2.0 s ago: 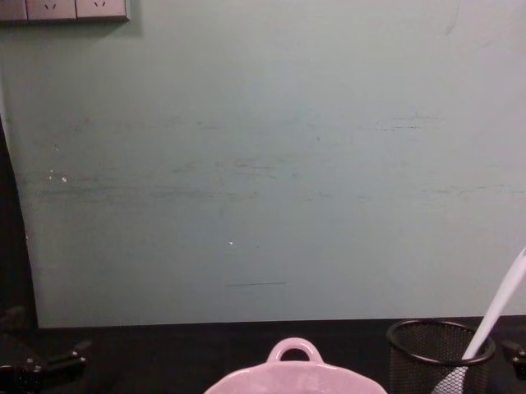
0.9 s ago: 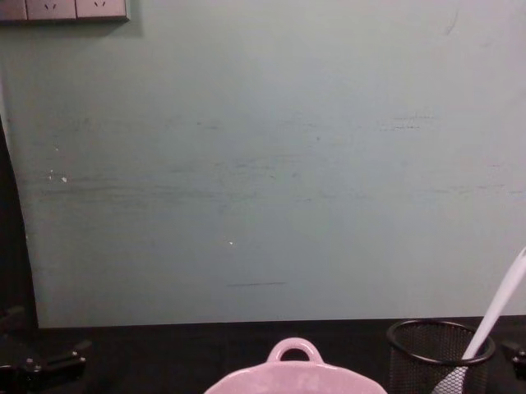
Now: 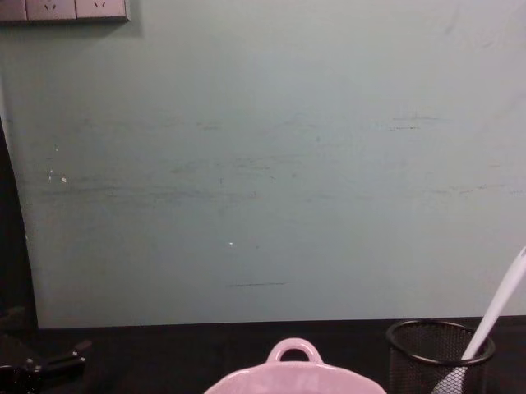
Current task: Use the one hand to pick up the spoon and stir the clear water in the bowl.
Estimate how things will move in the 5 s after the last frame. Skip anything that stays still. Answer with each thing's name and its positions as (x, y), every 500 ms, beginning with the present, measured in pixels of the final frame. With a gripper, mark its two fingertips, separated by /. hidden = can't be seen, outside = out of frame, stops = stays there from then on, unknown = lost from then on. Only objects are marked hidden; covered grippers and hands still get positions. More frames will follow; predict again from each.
white silicone spatula: (479, 338) (479, 338) (479, 338) (479, 338) (479, 338) (479, 338) (480, 339) (482, 339) (472, 325) (460, 281) (444, 221)
robot's right gripper: outside outside (501, 290)/outside (494, 278)/outside (476, 270)/outside (477, 271)/outside (490, 277)/(517, 289) (502, 282)/(511, 286) (488, 259)/(497, 263) (461, 213)/(469, 212) (439, 144)/(447, 143)

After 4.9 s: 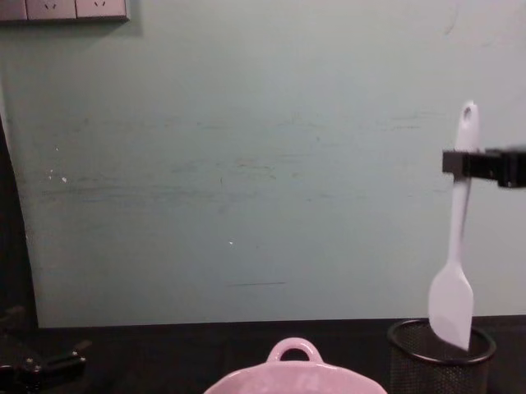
white silicone spatula: (456, 231) (398, 181) (343, 270) (310, 308) (290, 312) (270, 316) (265, 340) (260, 364) (257, 345) (283, 315) (309, 323)
robot's right gripper: (448, 160)/(455, 158) (388, 108)/(395, 107) (311, 208)/(318, 206) (304, 277)/(310, 272) (254, 279)/(262, 274) (259, 258)/(267, 254) (299, 280)/(307, 275) (254, 321)/(263, 315) (236, 283)/(245, 280) (271, 254)/(280, 252) (300, 267)/(309, 263)

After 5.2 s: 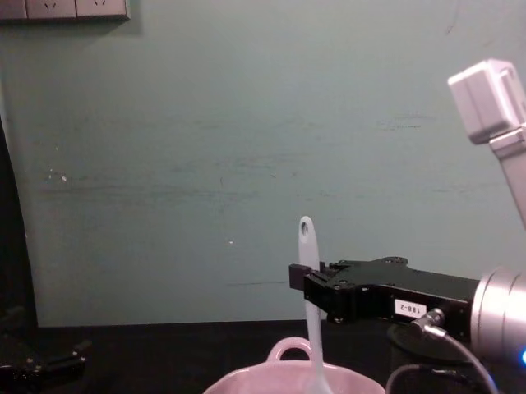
white silicone spatula: (315, 334) (281, 331) (264, 328) (313, 324) (292, 348) (261, 345) (258, 347) (262, 352) (265, 357) (285, 341) (304, 326)
robot's right gripper: (296, 274)/(304, 270) (241, 290)/(251, 287) (250, 263)/(260, 261) (301, 262)/(310, 258) (282, 286)/(291, 283) (230, 289)/(240, 286) (277, 261)/(286, 259) (303, 279)/(312, 276) (249, 293)/(258, 291) (228, 264)/(237, 262) (266, 248)/(275, 246)

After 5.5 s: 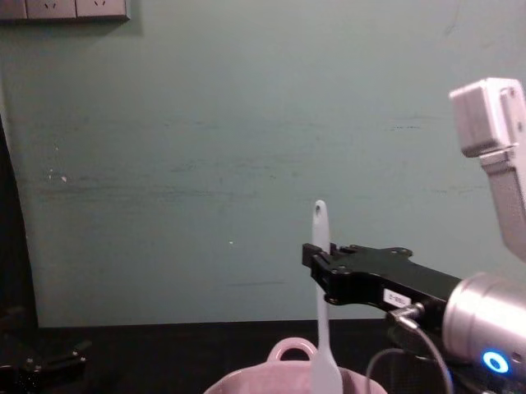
white silicone spatula: (323, 310) (350, 335) (345, 360) (285, 361) (285, 338) (290, 331) (303, 347) (272, 351) (278, 333) (307, 327) (335, 332)
robot's right gripper: (310, 252)/(319, 249) (340, 273)/(348, 270) (334, 292)/(343, 287) (275, 295)/(284, 291) (256, 272)/(265, 269) (294, 262)/(303, 258) (301, 282)/(310, 278) (243, 295)/(252, 292) (250, 273)/(259, 270) (297, 265)/(305, 262) (319, 269)/(327, 265)

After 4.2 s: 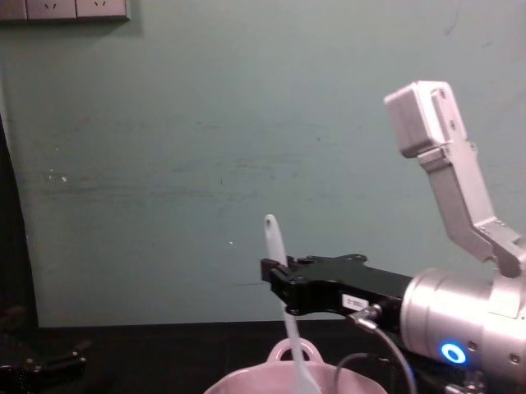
white silicone spatula: (290, 324) (318, 329) (337, 329) (319, 311) (311, 306) (312, 323) (282, 332) (259, 325) (271, 321) (270, 333) (269, 344)
robot's right gripper: (269, 267)/(278, 264) (308, 264)/(317, 260) (323, 269)/(332, 265) (302, 246)/(311, 242) (289, 244)/(297, 240) (304, 260)/(313, 256) (269, 275)/(278, 271) (239, 262)/(248, 259) (278, 255)/(287, 252) (311, 273)/(320, 270) (272, 275)/(282, 272)

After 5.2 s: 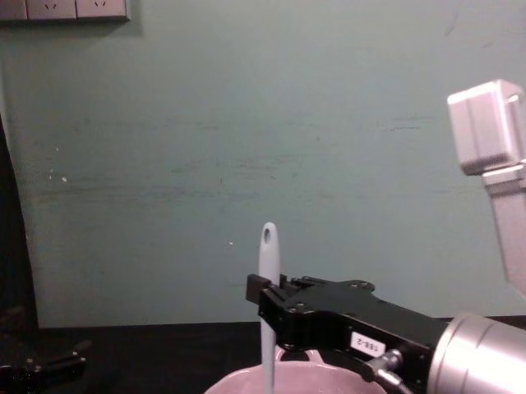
white silicone spatula: (268, 349) (255, 333) (280, 322) (305, 321) (303, 321) (318, 310) (355, 285) (415, 233) (465, 221) (462, 273) (463, 315)
robot's right gripper: (253, 285)/(263, 281) (237, 267)/(247, 264) (269, 260)/(279, 257) (305, 276)/(314, 273) (304, 283)/(314, 280) (320, 246)/(329, 243) (354, 229)/(363, 227) (439, 156)/(448, 158) (492, 155)/(501, 159) (485, 216)/(494, 220) (488, 256)/(497, 260)

